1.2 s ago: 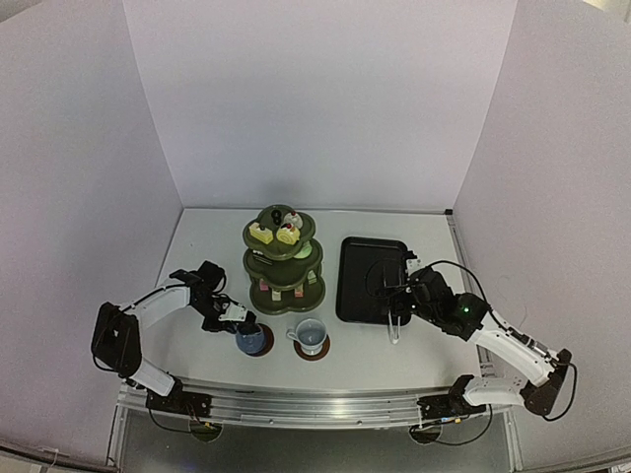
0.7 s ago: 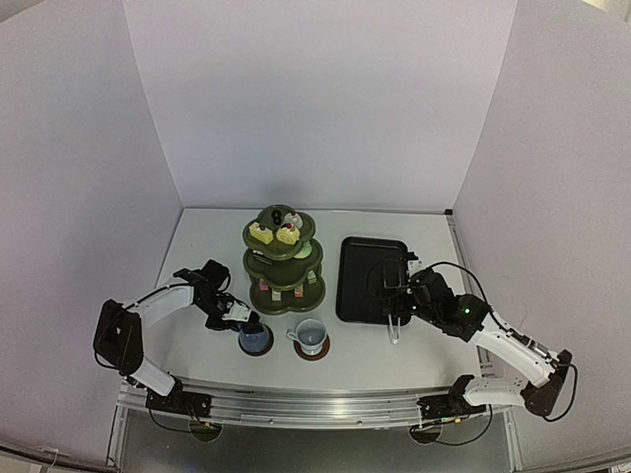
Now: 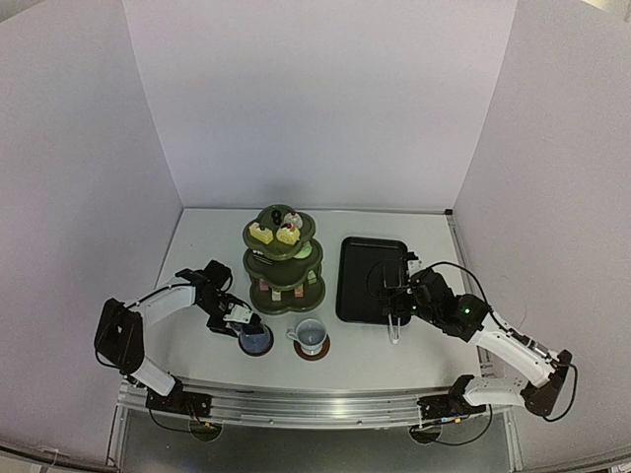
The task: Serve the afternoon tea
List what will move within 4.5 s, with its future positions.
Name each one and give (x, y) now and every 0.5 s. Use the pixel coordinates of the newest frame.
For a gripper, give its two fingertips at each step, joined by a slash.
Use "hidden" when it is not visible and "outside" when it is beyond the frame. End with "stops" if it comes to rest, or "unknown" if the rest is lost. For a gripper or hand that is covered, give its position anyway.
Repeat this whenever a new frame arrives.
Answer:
left gripper: (257, 329)/(243, 336) (257, 329)/(242, 335) (256, 327)/(242, 334) (256, 323)/(242, 333) (259, 315)/(243, 332) (261, 314)/(245, 332) (262, 313)/(246, 332) (252, 297)/(240, 326) (222, 276)/(219, 306) (195, 281)/(189, 300)
right gripper: (379, 293)/(383, 310) (379, 293)/(383, 310) (379, 293)/(383, 310) (379, 293)/(382, 310) (378, 294)/(382, 311) (377, 294)/(382, 311) (377, 294)/(382, 311) (384, 279)/(387, 295) (420, 255)/(419, 269) (456, 252)/(455, 266)

